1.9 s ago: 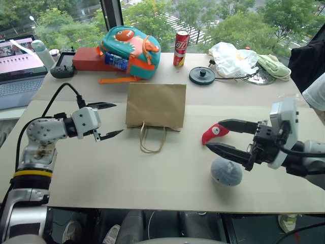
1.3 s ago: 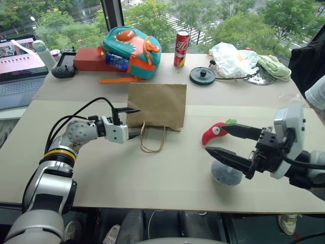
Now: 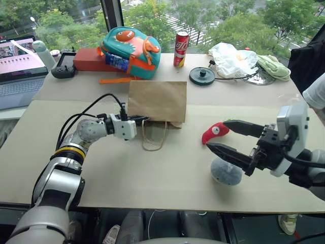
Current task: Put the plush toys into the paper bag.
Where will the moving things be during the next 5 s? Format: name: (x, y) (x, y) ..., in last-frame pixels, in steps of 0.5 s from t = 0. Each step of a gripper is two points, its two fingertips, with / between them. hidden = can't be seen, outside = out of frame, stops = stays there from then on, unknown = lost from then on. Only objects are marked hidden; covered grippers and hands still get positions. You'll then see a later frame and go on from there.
brown paper bag: (157, 105) (162, 108) (167, 115) (173, 123) (177, 125) (179, 114) (181, 112) (181, 110) (179, 108) (178, 107) (177, 104)
left gripper: (150, 117)/(149, 119) (155, 109)/(154, 112) (159, 108)/(158, 110) (168, 121)/(167, 124) (168, 133)/(167, 136) (168, 114)/(167, 116) (170, 106)/(170, 109) (173, 99)/(172, 101) (172, 93)/(171, 95) (170, 78)/(169, 80) (171, 80)/(170, 82)
right gripper: (222, 123)/(206, 144) (220, 121)/(202, 139) (217, 119)/(198, 133) (220, 117)/(201, 128) (230, 116)/(210, 125) (221, 127)/(204, 135) (203, 136)/(197, 138) (184, 125)/(180, 127) (175, 127)/(172, 129) (176, 125)/(173, 127) (183, 119)/(178, 120)

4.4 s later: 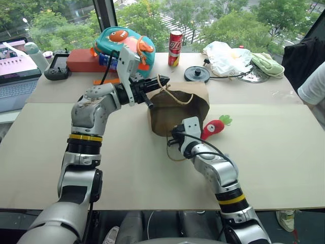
red chili plush toy: (215, 128) (215, 128) (214, 129) (213, 130) (223, 123) (221, 114) (192, 112) (187, 107) (172, 108) stops
grey round plush toy: (225, 170) (225, 170) (225, 170) (225, 170) (225, 170) (225, 170) (225, 170) (225, 170) (225, 170) (224, 168) (226, 161)
right gripper: (175, 127)/(172, 129) (178, 118)/(175, 119) (200, 121)/(190, 124) (221, 125)/(204, 129) (224, 123)/(217, 126) (221, 115)/(216, 117) (192, 110)/(187, 112) (198, 105)/(189, 107) (212, 108)/(191, 109) (234, 162)/(217, 176) (229, 158)/(217, 168)

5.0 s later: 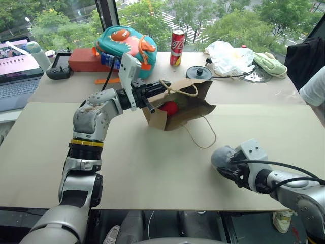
brown paper bag: (177, 104) (173, 103) (176, 102) (174, 103) (173, 104) (171, 104) (164, 104) stops
grey round plush toy: (226, 161) (224, 128) (237, 136) (229, 133) (204, 120) (178, 107) (168, 112) (163, 114) stops
right gripper: (229, 158)/(217, 168) (231, 129)/(215, 136) (241, 134)/(229, 142) (233, 129)/(221, 137) (208, 115)/(195, 122) (182, 102)/(169, 107) (181, 94)/(168, 103) (197, 96)/(179, 110) (189, 124)/(176, 134) (189, 126)/(180, 136) (189, 128)/(187, 130)

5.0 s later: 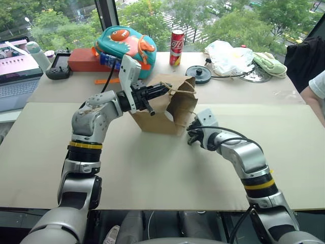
brown paper bag: (165, 105) (167, 101) (167, 100) (167, 108) (167, 110) (167, 110) (167, 110) (166, 111) (165, 114) stops
grey round plush toy: (164, 114) (166, 111) (166, 111) (162, 116) (161, 118) (161, 118) (161, 118) (161, 119) (160, 121) (159, 121) hidden
left gripper: (172, 85)/(171, 87) (166, 78)/(165, 81) (157, 72)/(158, 75) (160, 85)/(163, 86) (150, 83)/(154, 84) (133, 93)/(140, 97) (130, 112)/(139, 121) (138, 110)/(147, 123) (151, 114)/(159, 131) (154, 112)/(162, 127) (155, 113)/(161, 121)
right gripper: (189, 128)/(187, 130) (194, 111)/(191, 113) (190, 98)/(184, 104) (186, 98)/(173, 110) (195, 80)/(177, 95) (204, 91)/(191, 99) (195, 130)/(190, 132) (180, 119)/(177, 121) (170, 114)/(167, 116) (168, 112)/(165, 114) (169, 111)/(166, 112)

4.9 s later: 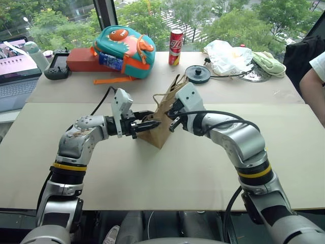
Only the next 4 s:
brown paper bag: (164, 114) (165, 112) (166, 110) (166, 108) (175, 126) (171, 145) (171, 143) stops
left gripper: (155, 112)/(161, 123) (157, 114)/(159, 117) (156, 113)/(157, 115) (154, 110)/(155, 112) (154, 120)/(155, 123) (146, 134)/(147, 139) (144, 123)/(143, 137) (128, 114)/(126, 128) (105, 123)/(106, 137)
right gripper: (168, 111)/(165, 113) (171, 109)/(168, 111) (186, 105)/(183, 107) (210, 101)/(207, 103) (242, 97)/(238, 99) (251, 98)/(248, 100) (252, 98)/(249, 100) (247, 105)/(244, 107) (236, 119)/(233, 120)

